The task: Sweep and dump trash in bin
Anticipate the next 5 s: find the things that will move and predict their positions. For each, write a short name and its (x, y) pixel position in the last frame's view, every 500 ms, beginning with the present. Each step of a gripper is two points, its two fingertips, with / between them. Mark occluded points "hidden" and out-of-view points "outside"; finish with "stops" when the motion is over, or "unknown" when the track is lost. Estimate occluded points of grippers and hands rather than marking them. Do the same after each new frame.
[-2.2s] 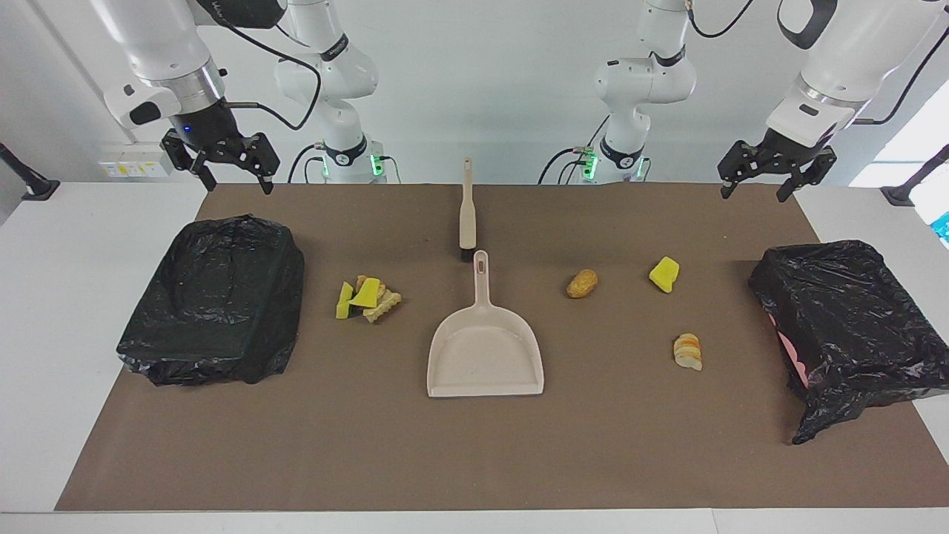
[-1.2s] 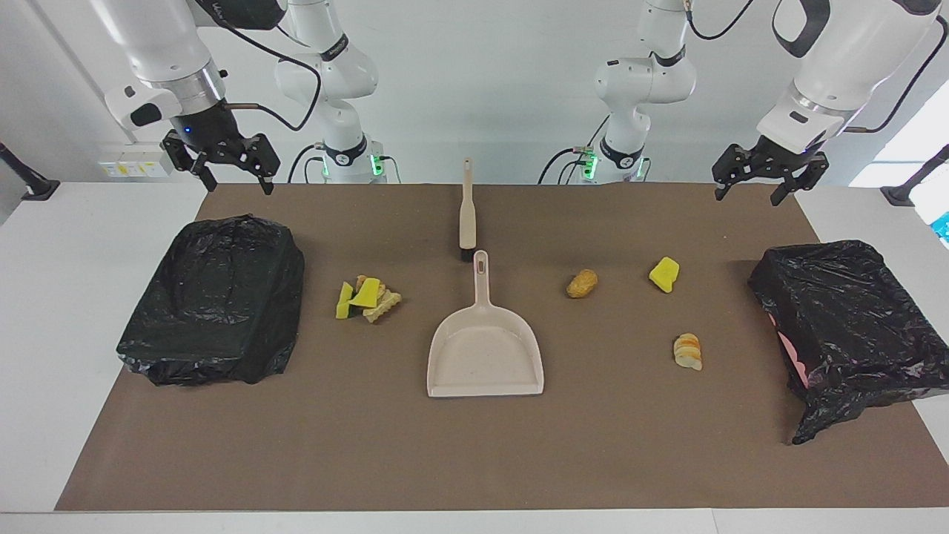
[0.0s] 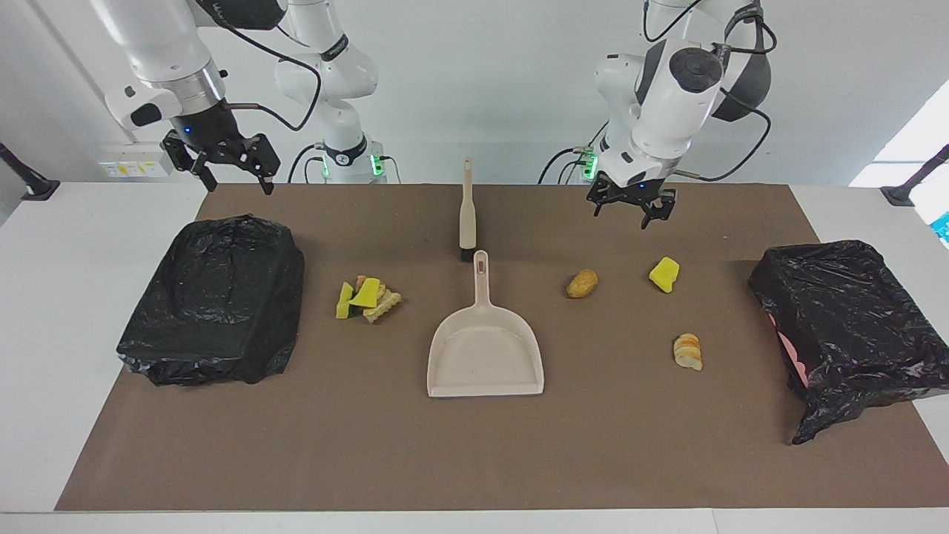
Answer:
beige hand brush: (467, 214) (467, 214) (467, 214) (467, 214) (467, 214) (467, 214) (467, 215) (480, 220) (533, 233) (599, 271) (662, 310)
robot's left gripper: (597, 214)/(641, 226) (542, 205)/(583, 213) (486, 189)/(523, 196) (453, 175)/(487, 182) (442, 181)/(474, 188) (448, 182)/(472, 187) (457, 186)/(466, 188) (471, 183)/(482, 183) (525, 191)/(536, 191) (594, 228)/(606, 229) (661, 266)/(674, 269)
robot's right gripper: (215, 188)/(267, 191) (215, 188)/(267, 191) (215, 188)/(267, 191) (215, 188)/(267, 191) (215, 188)/(267, 191) (215, 188)/(267, 191) (215, 188)/(267, 191) (216, 188)/(268, 191) (247, 184)/(300, 184) (318, 216)/(367, 217) (446, 247)/(488, 255)

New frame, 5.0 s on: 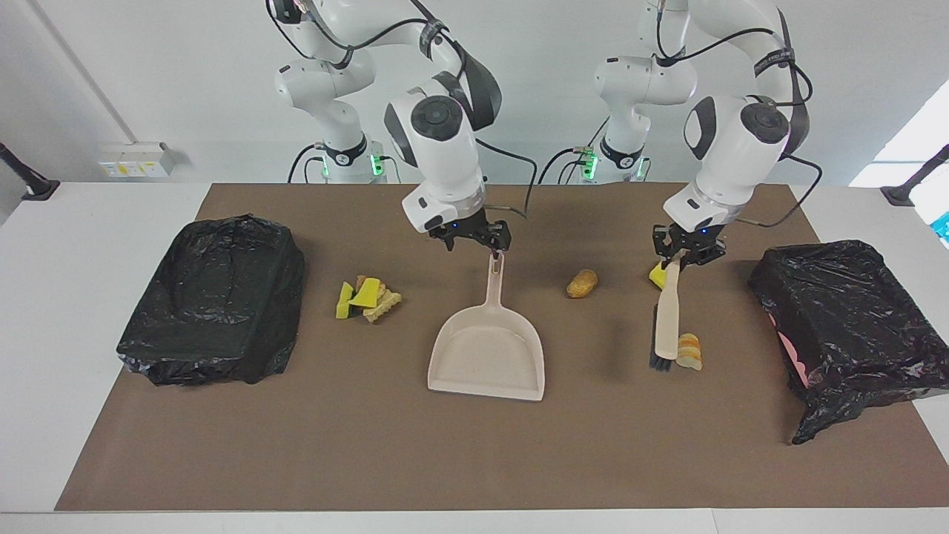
beige hand brush: (667, 313) (720, 340) (711, 344) (654, 314) (661, 303) (698, 274) (702, 250) (684, 241) (662, 256) (644, 271) (637, 276)
beige dustpan: (488, 340) (488, 340) (488, 340) (488, 340) (488, 338) (487, 317) (490, 289) (497, 267) (514, 268) (526, 268) (526, 268)
yellow sponge piece: (664, 273) (664, 273) (664, 273) (664, 273) (664, 273) (664, 273) (664, 273) (659, 275) (637, 285) (620, 293) (609, 294)
striped croissant piece: (688, 352) (688, 352) (677, 344) (630, 317) (617, 312) (615, 311) (615, 311) (615, 312) (612, 314) (608, 317) (597, 319)
robot's left gripper: (666, 268)/(678, 272) (729, 302)/(742, 306) (713, 299)/(725, 304) (656, 268)/(667, 272) (641, 259)/(652, 261) (683, 232)/(694, 233) (682, 210)/(692, 209) (659, 204)/(669, 201) (637, 222)/(648, 221) (631, 235)/(642, 236) (643, 245)/(654, 247)
robot's right gripper: (453, 249)/(494, 257) (475, 268)/(514, 276) (474, 275)/(513, 283) (477, 278)/(506, 284) (486, 281)/(500, 283) (467, 264)/(482, 261) (430, 226)/(442, 218) (440, 237)/(447, 227) (467, 242)/(473, 232) stops

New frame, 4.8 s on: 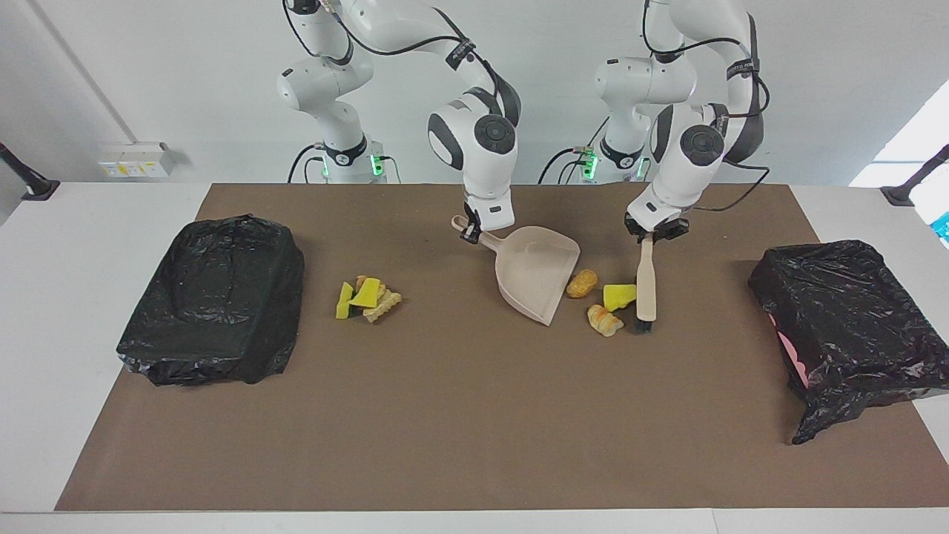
beige hand brush: (647, 277) (618, 274) (581, 257) (561, 241) (618, 256) (623, 258) (565, 242) (534, 240) (526, 237) stops
beige dustpan: (526, 268) (526, 268) (528, 268) (528, 269) (521, 274) (469, 284) (367, 280) (245, 256) (176, 250) (157, 249) (153, 243)
brown oval bread roll: (583, 283) (566, 275) (541, 258) (524, 242) (515, 256) (464, 264) (367, 259) (244, 235) (192, 230) (227, 241) (261, 257)
yellow sponge piece: (620, 297) (589, 290) (552, 276) (524, 263) (521, 270) (466, 279) (367, 275) (247, 250) (191, 247) (208, 259) (225, 271)
striped croissant piece: (605, 320) (581, 316) (554, 309) (539, 306) (527, 313) (458, 328) (352, 328) (242, 300) (187, 293) (194, 295) (236, 299)
robot's left gripper: (640, 242)/(651, 243) (631, 243)/(642, 246) (579, 210)/(588, 215) (574, 205)/(584, 210) (623, 218)/(634, 221) (611, 218)/(623, 219) (552, 201)/(562, 201) (522, 205)/(532, 205) (520, 216)/(551, 214) (575, 256)/(611, 253) (652, 275)/(695, 279)
robot's right gripper: (474, 242)/(480, 232) (474, 242)/(480, 232) (477, 239)/(484, 230) (477, 239)/(484, 230) (472, 242)/(479, 233) (410, 239)/(422, 231) (308, 230)/(321, 222) (172, 216)/(185, 206) (98, 206)/(111, 195) (85, 208)/(95, 196) (80, 209)/(87, 196)

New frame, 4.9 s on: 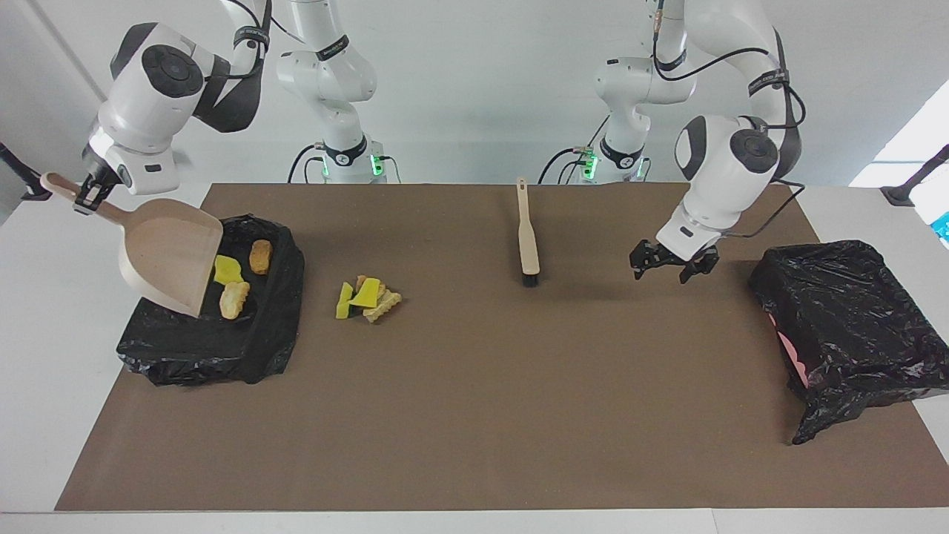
beige dustpan: (153, 248) (157, 223) (236, 212) (326, 229) (413, 268) (482, 326) (529, 366) (526, 371) stops
robot's left gripper: (636, 277)/(677, 280) (704, 238)/(752, 242) (721, 197)/(770, 199) stops
robot's right gripper: (82, 210)/(90, 197) (83, 186)/(90, 171) (165, 157)/(176, 146) (268, 171)/(282, 163) (380, 198)/(395, 195) (471, 263)/(486, 262) (516, 304)/(531, 303) (512, 313)/(528, 312) (496, 302)/(539, 300) (494, 237)/(537, 231) (512, 194)/(550, 188)

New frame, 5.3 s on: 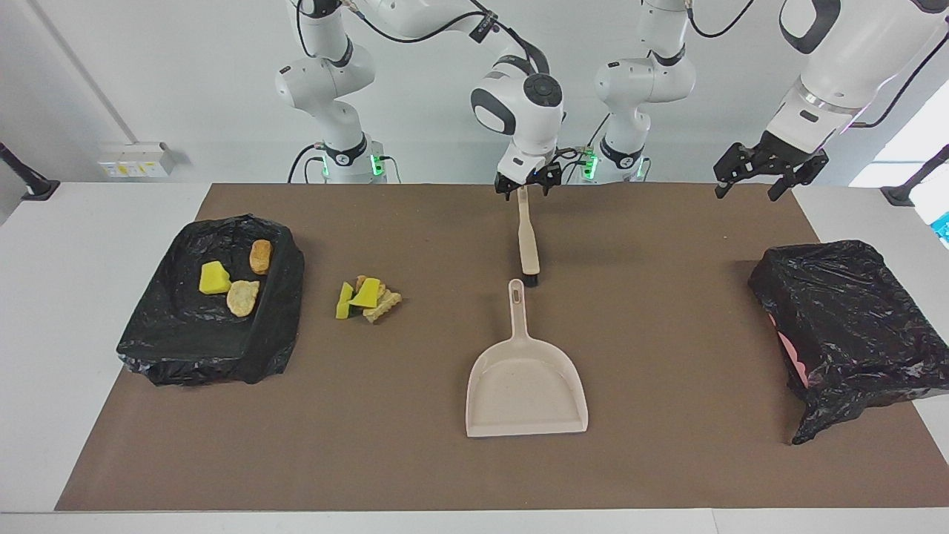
beige hand brush: (526, 237) (526, 237) (531, 237) (512, 227) (468, 216) (382, 222) (326, 247) (319, 268) (336, 268) (344, 265) (330, 267)
robot's left gripper: (722, 195)/(771, 197) (722, 195)/(771, 197) (722, 195)/(771, 197) (722, 195)/(771, 197) (722, 195)/(771, 197) (722, 195)/(771, 197) (722, 195)/(771, 197) (711, 196)/(761, 199) (631, 230)/(680, 239) (563, 276)/(608, 284) (506, 299)/(548, 301)
robot's right gripper: (509, 199)/(544, 194) (506, 205)/(539, 201) (517, 205)/(530, 203) (513, 199)/(523, 198) (463, 168)/(474, 169) (371, 176)/(384, 178) (313, 202)/(325, 202) (312, 225)/(324, 225) (336, 227)/(347, 227) (334, 219)/(346, 220) (312, 223)/(324, 223)

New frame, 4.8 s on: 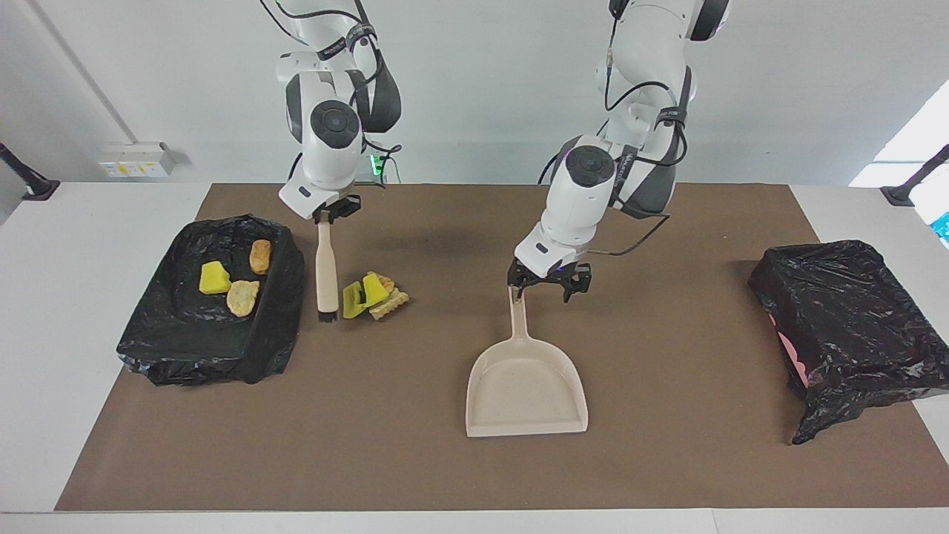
beige hand brush: (326, 266) (337, 268) (357, 264) (375, 259) (370, 259) (364, 255) (375, 252) (424, 250) (461, 248) (453, 245) (420, 255)
beige dustpan: (525, 374) (525, 374) (535, 385) (547, 398) (545, 387) (542, 346) (535, 308) (516, 297) (509, 296) stops
yellow sponge piece: (353, 300) (356, 300) (372, 297) (390, 293) (388, 292) (387, 292) (392, 292) (426, 293) (456, 317) (463, 323) (463, 323)
yellow sponge piece: (374, 291) (374, 291) (389, 287) (406, 283) (405, 283) (403, 283) (407, 283) (432, 283) (446, 288) (438, 300) (429, 311)
tan ridged pastry piece: (389, 304) (389, 304) (403, 300) (420, 296) (423, 295) (423, 295) (425, 296) (449, 304) stops
tan bread chunk: (381, 283) (381, 283) (393, 280) (407, 277) (409, 276) (409, 276) (413, 276) (457, 281) (485, 282) stops
robot's left gripper: (521, 296)/(563, 299) (497, 307)/(532, 307) (511, 317)/(525, 316) (544, 330)/(559, 332) (587, 326)/(600, 335) (599, 317)/(604, 329) (587, 294)/(588, 306) (562, 276)/(564, 287) stops
robot's right gripper: (318, 221)/(330, 221) (329, 224)/(340, 224) (368, 217)/(379, 217) (373, 215)/(384, 215) (367, 215)/(378, 216) (360, 211)/(371, 212) (373, 207)/(384, 208) (423, 204)/(433, 205) (468, 205)/(478, 205) (447, 196)/(458, 197) (390, 217)/(401, 214)

